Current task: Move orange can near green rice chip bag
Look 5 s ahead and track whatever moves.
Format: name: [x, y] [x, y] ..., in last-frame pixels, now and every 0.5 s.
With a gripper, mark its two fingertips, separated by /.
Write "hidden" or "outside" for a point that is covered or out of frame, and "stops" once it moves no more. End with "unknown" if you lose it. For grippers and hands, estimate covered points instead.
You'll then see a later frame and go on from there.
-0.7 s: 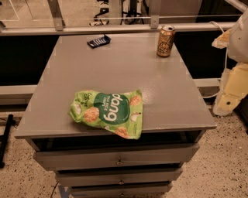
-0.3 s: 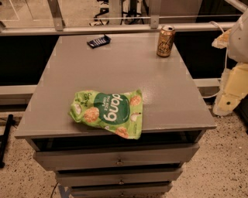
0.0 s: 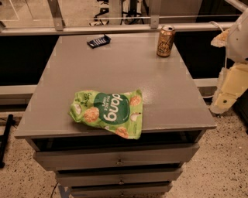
robot gripper: [216, 111]/[213, 43] [201, 98]/[205, 42] [189, 88]/[201, 40] [181, 79]/[198, 38] [172, 70]/[195, 36] [166, 61]/[193, 33] [161, 51]/[191, 31] [158, 48]/[183, 30] [155, 44]/[176, 30] [159, 43]/[169, 34] [154, 45]/[162, 36]

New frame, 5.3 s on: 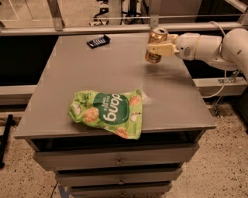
orange can: [156, 45] [153, 46] [154, 51] [154, 60] [151, 72] [149, 85] [147, 91] [148, 89] stops
robot gripper: [148, 48]/[156, 37] [145, 49]/[152, 38] [146, 55]/[153, 42] [147, 64]/[152, 49] [145, 78]/[149, 61] [144, 91]/[145, 72] [143, 98]/[142, 77] [147, 98]/[140, 74] [162, 107]/[143, 65] [174, 98]/[156, 53] [189, 77]/[181, 32]

